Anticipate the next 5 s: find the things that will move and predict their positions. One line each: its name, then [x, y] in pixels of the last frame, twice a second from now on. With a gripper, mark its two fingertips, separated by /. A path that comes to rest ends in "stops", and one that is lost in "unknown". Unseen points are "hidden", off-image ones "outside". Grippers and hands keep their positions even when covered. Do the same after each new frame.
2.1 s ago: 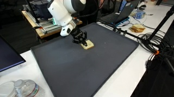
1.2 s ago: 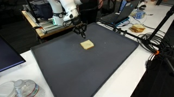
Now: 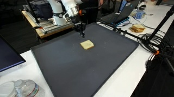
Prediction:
gripper: [82, 36]/[84, 35] [79, 37]/[81, 36] [79, 36]/[81, 36] [83, 35]/[85, 34] [83, 35]/[85, 34] [89, 32]/[91, 31] [94, 28]/[96, 28] [95, 30]/[97, 29] [91, 34]/[93, 33] [88, 37]/[90, 36] [87, 39]/[90, 39]

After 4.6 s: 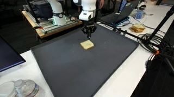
gripper: [88, 37]/[90, 37] [87, 40]/[90, 40] [86, 42]/[88, 42] [85, 44]/[87, 43] [85, 45]/[88, 44] [85, 46]/[88, 45] [85, 46]/[87, 45] [86, 46]/[87, 45] [86, 46]/[87, 45] [86, 46]/[88, 46] [86, 46]/[88, 46]

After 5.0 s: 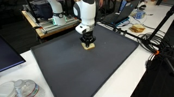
slice of white bread: [88, 45] [88, 45] [88, 45] [87, 44] [87, 43] stops
gripper: [86, 46]/[88, 46] [86, 46]/[89, 46] [87, 46]/[89, 45] [87, 46]/[88, 45] [85, 44]/[86, 43] [85, 41]/[86, 41] [86, 40]/[87, 39] [87, 39]/[89, 38] [89, 36]/[91, 36] [90, 34]/[92, 34] [92, 34]/[94, 34]

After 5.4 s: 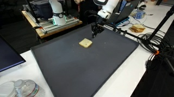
gripper: [93, 36]/[95, 36] [92, 37]/[94, 38] [92, 38]/[94, 38] [91, 41]/[93, 40] [88, 43]/[90, 42] [85, 45]/[87, 44] [83, 47]/[85, 46] [81, 48]/[83, 46] [78, 45]/[80, 44] [76, 44]/[77, 42] [76, 40]/[77, 39]

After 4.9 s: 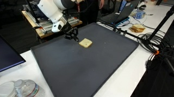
gripper: [76, 41]/[78, 39] [75, 37]/[77, 36] [76, 35]/[77, 34] [75, 36]/[77, 35] [74, 36]/[76, 35] [72, 36]/[74, 35] [76, 34]/[78, 34] [81, 32]/[83, 31] [84, 31]/[86, 30] [87, 29]/[88, 29] [86, 31]/[88, 30]

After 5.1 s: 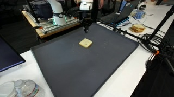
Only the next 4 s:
gripper: [85, 31]/[87, 31] [84, 35]/[86, 35] [84, 39]/[86, 38] [83, 40]/[85, 39] stops

